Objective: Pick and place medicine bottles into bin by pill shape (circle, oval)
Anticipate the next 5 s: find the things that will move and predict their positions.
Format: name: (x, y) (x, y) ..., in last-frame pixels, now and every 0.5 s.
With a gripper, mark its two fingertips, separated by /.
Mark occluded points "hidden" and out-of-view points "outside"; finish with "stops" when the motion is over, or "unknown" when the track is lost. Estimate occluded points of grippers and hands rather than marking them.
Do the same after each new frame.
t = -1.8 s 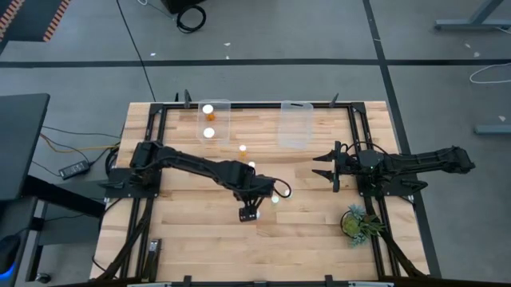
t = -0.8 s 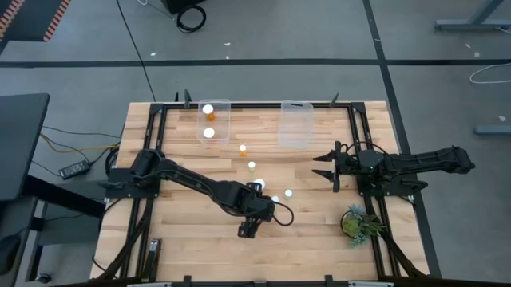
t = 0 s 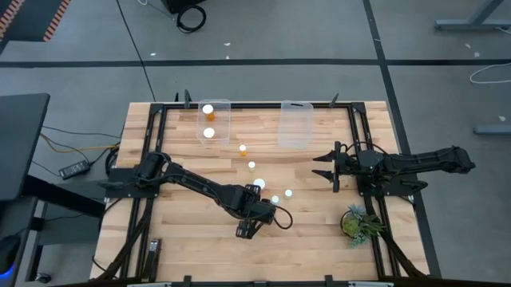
robot's left gripper: (256, 207)/(254, 221) (256, 208)/(254, 219) (260, 203)/(258, 215) (262, 187)/(261, 198) (258, 176)/(257, 187) (251, 168)/(251, 179) (241, 150)/(242, 160) (232, 132)/(235, 142) (226, 116)/(230, 126) (222, 110)/(226, 118) (222, 106)/(227, 114)

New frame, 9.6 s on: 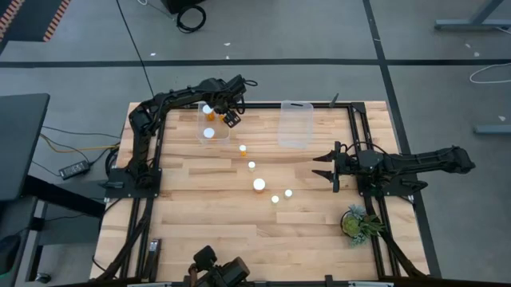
robot's left gripper: (221, 108)/(228, 117) (219, 108)/(226, 118) (218, 106)/(225, 116) (220, 109)/(227, 120) (225, 115)/(231, 126) (230, 122)/(236, 133) (234, 128)/(240, 140) (240, 136)/(245, 147) (245, 142)/(250, 154) (252, 151)/(256, 163) (258, 159)/(261, 171)

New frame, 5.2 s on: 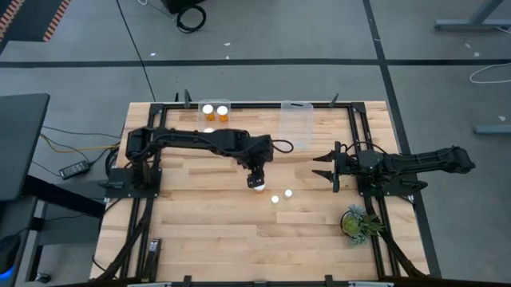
robot's left gripper: (261, 162)/(263, 175) (265, 169)/(267, 182) (268, 177)/(268, 191) (267, 180)/(267, 193) (267, 180)/(267, 194) (265, 178)/(264, 193) (265, 176)/(264, 194) (261, 176)/(260, 193) (261, 175)/(261, 192) stops

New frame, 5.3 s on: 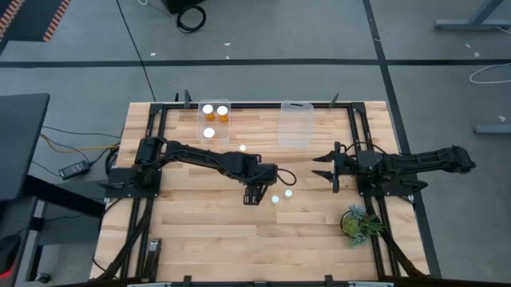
robot's left gripper: (260, 177)/(259, 188) (265, 174)/(264, 185) (260, 165)/(260, 176) (257, 156)/(257, 166) (251, 145)/(252, 155) (246, 134)/(248, 144) (239, 122)/(242, 132) (234, 113)/(238, 123) (228, 113)/(233, 122) (221, 113)/(226, 121) (219, 119)/(224, 127)

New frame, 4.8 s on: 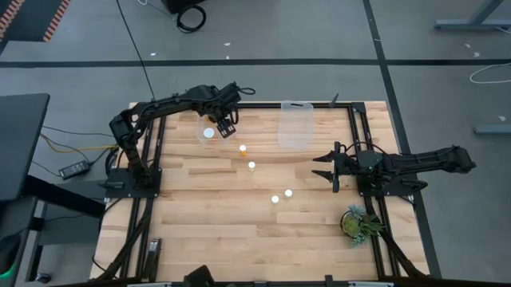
robot's left gripper: (220, 116)/(225, 124) (219, 120)/(224, 128) (218, 122)/(223, 130) (218, 122)/(224, 130) (218, 121)/(225, 131) (219, 119)/(226, 129) (225, 115)/(231, 125) (229, 122)/(235, 132) (232, 127)/(238, 137) (232, 129)/(239, 138) (234, 131)/(241, 140)

